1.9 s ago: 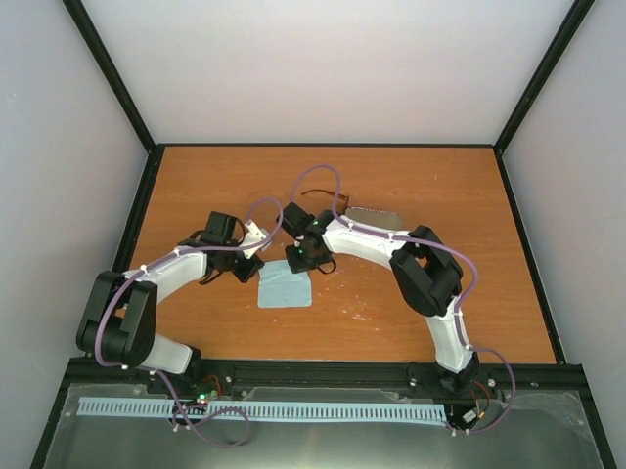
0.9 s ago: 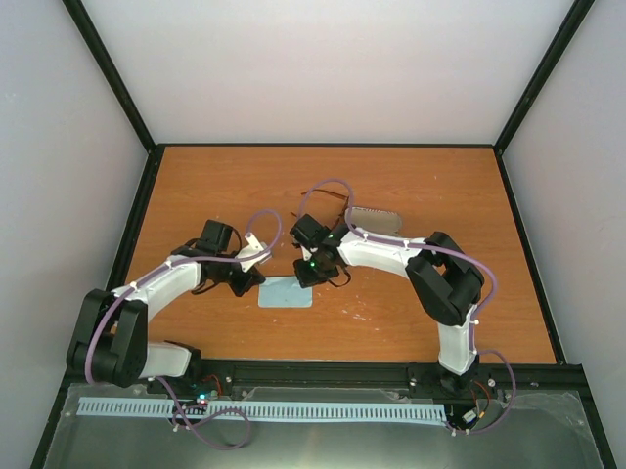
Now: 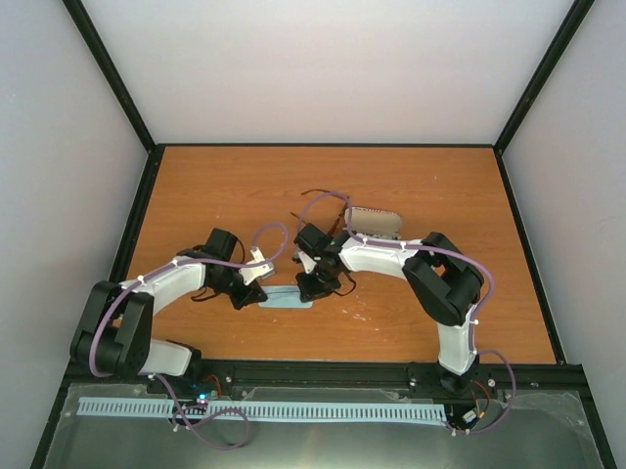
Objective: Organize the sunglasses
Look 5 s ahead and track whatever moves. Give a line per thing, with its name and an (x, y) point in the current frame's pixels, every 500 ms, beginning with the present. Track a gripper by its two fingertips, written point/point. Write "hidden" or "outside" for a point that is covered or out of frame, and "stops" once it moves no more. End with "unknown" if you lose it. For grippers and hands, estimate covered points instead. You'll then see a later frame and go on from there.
light blue cleaning cloth: (286, 296) (286, 297) (286, 297) (286, 297) (286, 297) (286, 297) (286, 297) (286, 297) (287, 296) (295, 282) (315, 271)
robot's left gripper: (266, 299)/(266, 299) (261, 294)/(266, 305) (261, 285)/(268, 299) (263, 283)/(271, 297) (263, 283)/(271, 295) (266, 281)/(270, 287) (263, 282)/(268, 291) (265, 288)/(265, 288) (266, 288)/(266, 288) (276, 270)/(276, 270) (298, 261)/(298, 261)
robot's right gripper: (302, 300)/(307, 298) (301, 301)/(312, 298) (303, 291)/(318, 287) (307, 289)/(322, 284) (306, 289)/(317, 285) (308, 289)/(315, 287) (306, 290)/(315, 287) (309, 289)/(311, 289) (311, 287)/(311, 287) (317, 276)/(317, 276) (331, 264)/(331, 264)

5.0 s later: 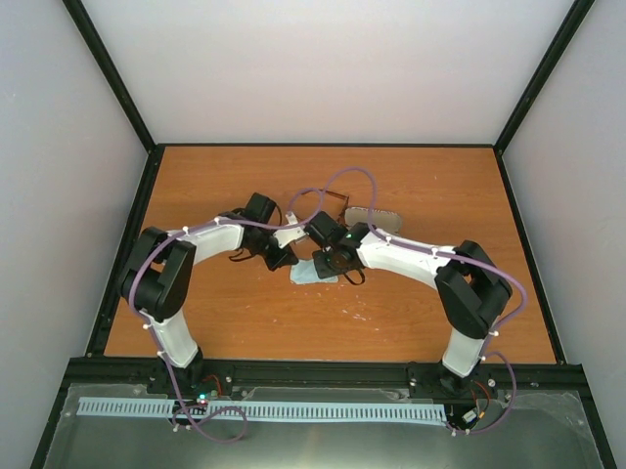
light blue cleaning cloth: (314, 272) (331, 256) (349, 243) (359, 239) (364, 233) (367, 229) (368, 230) (370, 231) (370, 228) (370, 226) (371, 223)
robot's left gripper: (297, 262)/(297, 262) (311, 250)/(311, 250) (328, 232)/(328, 232) (337, 229)/(337, 229) (342, 226)/(342, 226) (346, 219)/(346, 219) (347, 221)/(347, 221) (349, 223)/(349, 223) (352, 218)/(352, 218) stops
robot's right gripper: (329, 265)/(329, 265) (351, 250)/(352, 250) (369, 240)/(369, 240) (383, 235)/(383, 235) (387, 231)/(388, 231) (392, 227)/(392, 227) (391, 225)/(392, 225) stops

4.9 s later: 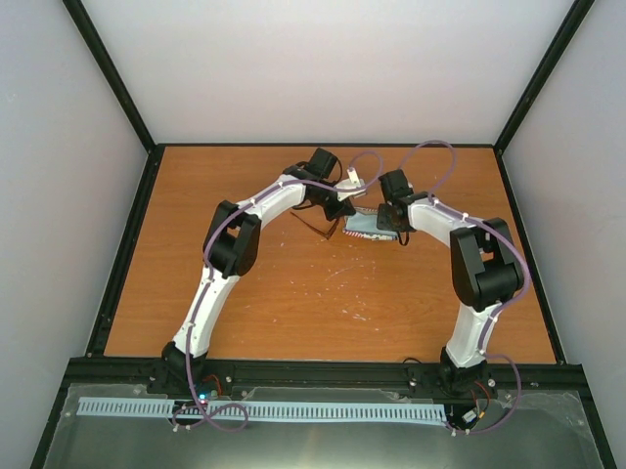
brown sunglasses: (327, 211) (327, 211) (327, 211) (327, 211) (326, 211) (324, 211) (323, 211) (323, 211) (323, 211) (323, 212) (317, 222)
robot's left gripper: (354, 214)/(354, 214) (354, 211)/(354, 211) (354, 210)/(354, 210) (355, 205)/(356, 207) (352, 205)/(358, 217) (350, 195)/(360, 216) (318, 207)/(326, 230) (304, 201)/(301, 226) (307, 216)/(300, 236) (312, 224)/(309, 233) (309, 246)/(308, 248)
robot's right gripper: (394, 222)/(394, 222) (393, 218)/(393, 218) (393, 216)/(393, 216) (394, 217)/(395, 217) (394, 216)/(399, 216) (395, 205)/(408, 207) (396, 202)/(412, 205) (382, 215)/(397, 217) stops

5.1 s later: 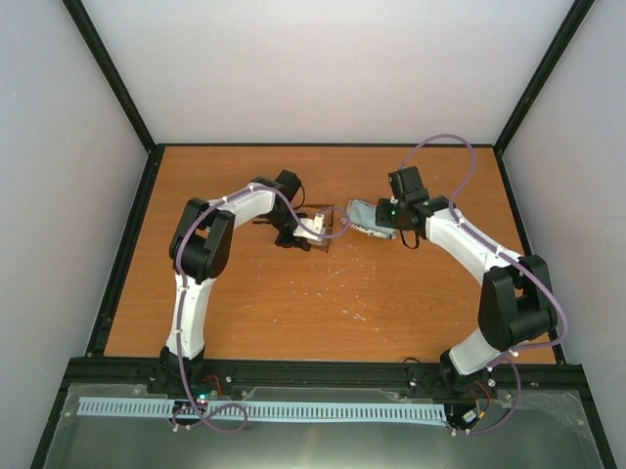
brown sunglasses: (315, 225) (312, 221) (311, 230) (313, 230) (314, 230) (314, 230) (315, 242) (314, 257) (302, 234) (260, 273) (235, 299)
robot's left gripper: (308, 248)/(308, 249) (307, 247)/(306, 248) (307, 254)/(306, 255) (310, 253)/(309, 254) (308, 253)/(308, 255) (310, 246)/(306, 263) (316, 178)/(320, 217) (300, 171)/(302, 177) (301, 183)/(303, 190) (303, 191)/(304, 197) (300, 180)/(303, 189)
robot's right gripper: (379, 214)/(392, 216) (340, 217)/(354, 218) (318, 225)/(332, 226) (319, 226)/(331, 227) (326, 226)/(326, 226) (327, 226)/(327, 226) (338, 243)/(338, 243) (328, 253)/(328, 253) (313, 234)/(313, 234) (303, 212)/(304, 212) (302, 214)/(305, 214)

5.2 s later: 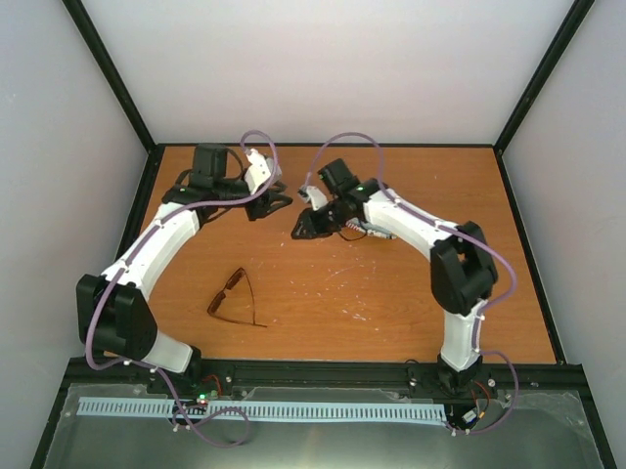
brown sunglasses: (235, 299) (235, 299) (235, 299) (235, 299) (236, 291) (246, 274) (283, 253) (309, 218) (315, 210) (317, 213) (319, 215)
robot's left gripper: (284, 188)/(290, 200) (223, 255)/(231, 278) (206, 283)/(216, 306) (212, 299)/(219, 311) (216, 300)/(217, 302) (236, 266)/(236, 267) (276, 247)/(277, 248) (315, 223)/(315, 224) (317, 222)/(316, 222) (320, 228)/(320, 229) (321, 230)/(320, 230)
robot's right gripper: (293, 236)/(299, 235) (297, 259)/(308, 257) (298, 256)/(309, 254) (301, 257)/(311, 255) (302, 257)/(311, 256) (308, 243)/(318, 236) (345, 247)/(358, 235) (337, 239)/(345, 232) (326, 220)/(331, 211) (317, 215)/(321, 208) (312, 215)/(312, 212)

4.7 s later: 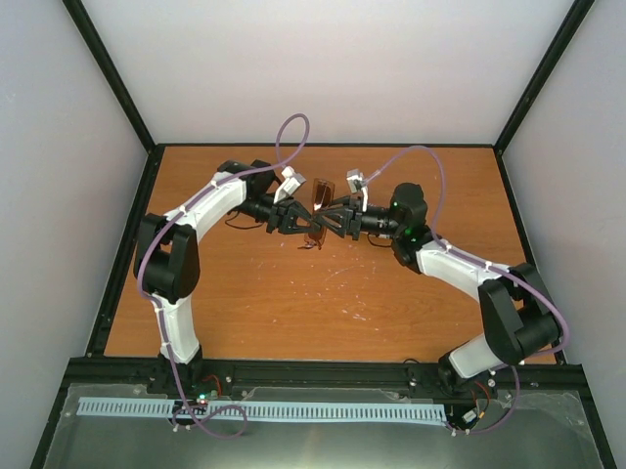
brown sunglasses: (318, 214) (320, 215) (332, 212) (340, 225) (335, 233) (341, 234) (345, 197) (330, 201) (333, 221) (362, 218) (394, 193)
robot's left gripper: (320, 229)/(320, 229) (325, 230)/(320, 234) (309, 224)/(307, 243) (316, 213)/(315, 217) (336, 218)/(334, 222) (327, 201)/(324, 218) (301, 249)/(301, 249) (313, 238)/(312, 239) (325, 219)/(324, 221) (323, 198)/(323, 209) (343, 251)/(343, 253)
robot's right gripper: (314, 215)/(317, 208) (312, 214)/(312, 213) (327, 210)/(328, 209) (338, 223)/(340, 222) (327, 233)/(329, 232) (339, 234)/(340, 233) (343, 196)/(345, 196) (326, 201)/(328, 201) (324, 226)/(325, 226) (358, 219)/(360, 219) (389, 196)/(391, 196)

